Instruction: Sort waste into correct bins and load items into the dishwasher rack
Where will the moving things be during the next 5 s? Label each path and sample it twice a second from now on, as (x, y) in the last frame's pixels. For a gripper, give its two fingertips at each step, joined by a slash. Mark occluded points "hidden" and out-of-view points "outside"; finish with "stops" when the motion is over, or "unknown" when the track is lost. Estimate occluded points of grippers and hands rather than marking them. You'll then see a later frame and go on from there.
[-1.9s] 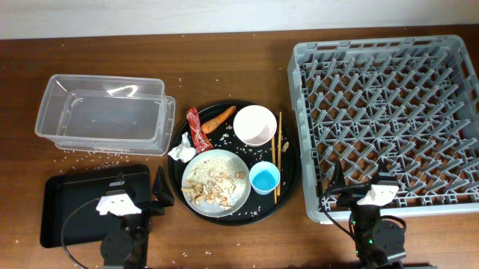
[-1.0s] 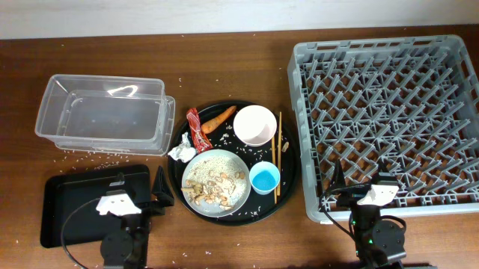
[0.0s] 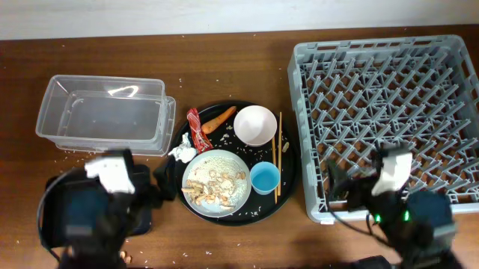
blue cup: (264, 178) (264, 178) (260, 170) (227, 125) (220, 120) (216, 122) (233, 120) (343, 129) (392, 155) stops
robot's left gripper: (133, 158)/(172, 156) (197, 153)/(231, 155) (248, 168)/(252, 169) (202, 118)/(202, 118) (208, 115)/(208, 115) (208, 115)/(208, 115) (210, 118)/(207, 112) (207, 120)/(210, 114) (206, 120)/(211, 114) (225, 124)/(248, 129) (159, 119)/(195, 115)
robot's right gripper: (327, 159)/(368, 151) (301, 131)/(338, 134) (316, 127)/(355, 136) (278, 133)/(305, 122) (229, 152)/(239, 121) (227, 140)/(235, 113) (232, 138)/(239, 117) (396, 139)/(417, 151) (385, 137)/(413, 155) (332, 121)/(362, 127) (267, 123)/(284, 122)

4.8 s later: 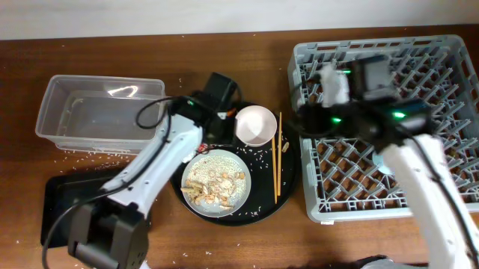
pink bowl: (254, 125) (254, 129) (254, 132) hidden (432, 85) (406, 87) (382, 87) stops
wooden chopstick: (279, 153) (279, 153) (279, 153) (279, 153) (279, 153) (279, 153) (279, 153) (279, 153) (280, 140) (299, 133) (314, 138)
robot's left gripper: (208, 134)/(230, 135) (103, 152)/(152, 140) stops
robot's right gripper: (290, 120)/(312, 118) (269, 127)/(280, 126) (287, 108)/(287, 108) (438, 75)/(439, 75) (440, 88)/(440, 88) (371, 81)/(394, 72) (269, 130)/(287, 122) (275, 160)/(286, 158) (278, 158)/(279, 158) (320, 117)/(321, 117) (267, 139)/(280, 136)

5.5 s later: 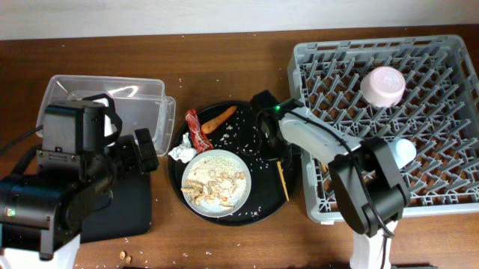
wooden chopstick: (278, 161) (295, 154) (312, 147) stops
carrot: (219, 120) (219, 120) (219, 120) (219, 120) (219, 120) (219, 120) (219, 120) (219, 120) (219, 120) (219, 120) (204, 125)
robot's left gripper: (101, 155)/(150, 143) (101, 155)/(150, 143) (101, 155)/(150, 143) (101, 155)/(150, 143) (101, 155)/(150, 143) (101, 155)/(150, 143) (101, 155)/(150, 143) (101, 155)/(151, 142) (163, 146)/(201, 141) (203, 117)/(227, 121) (212, 124)/(218, 126)
robot's right gripper: (275, 157)/(276, 157) (328, 106)/(328, 106) (277, 118)/(293, 114) (283, 110)/(308, 100) (308, 138)/(352, 123) (326, 157)/(366, 151) (323, 166)/(361, 161) stops

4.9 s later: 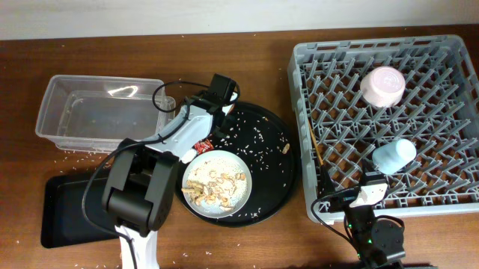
carrot: (219, 120) (164, 140) (117, 188) (125, 187) hidden hidden hidden (129, 184) (129, 184) hidden (129, 184)
red wrapper: (198, 132) (197, 133) (197, 133) (197, 133) (197, 133) (196, 126) (188, 119) (135, 126) (132, 123) (132, 123) hidden
crumpled white napkin: (182, 150) (181, 151) (181, 152) (181, 152) (181, 152) (181, 151) (181, 150) (181, 150) (181, 150) (180, 131) (177, 90)
robot's left gripper: (211, 121)/(220, 125) (184, 126)/(192, 127) (108, 194)/(114, 188) (116, 173)/(130, 153) (194, 123)/(216, 122) (187, 137)/(204, 134) (193, 104)/(193, 104) (111, 114)/(131, 97) (181, 133)/(205, 131) (173, 158)/(191, 154) (181, 117)/(183, 117)

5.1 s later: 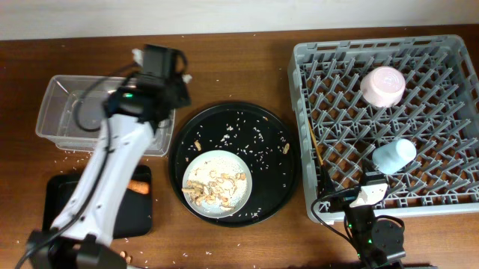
crumpled white napkin: (177, 79) hidden hidden hidden hidden hidden (129, 134) (129, 134) (129, 134) (129, 134) hidden
pale grey plate: (217, 184) (217, 184) (217, 184) (217, 184) (217, 184) (217, 184) (217, 184) (217, 184) (215, 183) (194, 160) (144, 153)
rice and food scraps: (215, 186) (215, 186) (215, 186) (215, 186) (215, 186) (215, 186) (215, 186) (215, 186) (213, 186) (192, 162) (143, 158)
robot's left gripper: (168, 93)/(169, 92) (121, 120)/(146, 109) (214, 163)/(231, 168) (222, 172)/(234, 176) (133, 94)/(150, 91) (132, 114)/(149, 108) (222, 160)/(243, 167) (239, 200)/(249, 207) (241, 208)/(241, 208) (224, 182)/(224, 182) (175, 147)/(175, 147)

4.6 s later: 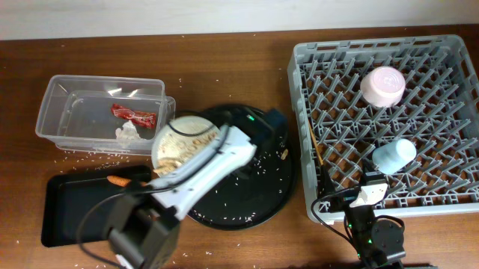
pale grey plate: (188, 152) (133, 153) (125, 158) (118, 163) (109, 173) (118, 149) (173, 96) (255, 93) (306, 100) (309, 114) (309, 114)
rice and food scraps: (186, 154) (132, 159) (125, 179) (118, 199) (115, 207) stops
robot's left gripper: (220, 170)/(220, 170) (168, 146)/(168, 146) (152, 160)/(152, 160) (125, 163)/(125, 163) (121, 167)/(121, 167) (118, 180)/(118, 180) (212, 81)/(212, 81) (301, 96)/(301, 96) (309, 110)/(312, 111) (251, 113)/(273, 105) (129, 151)/(176, 151)

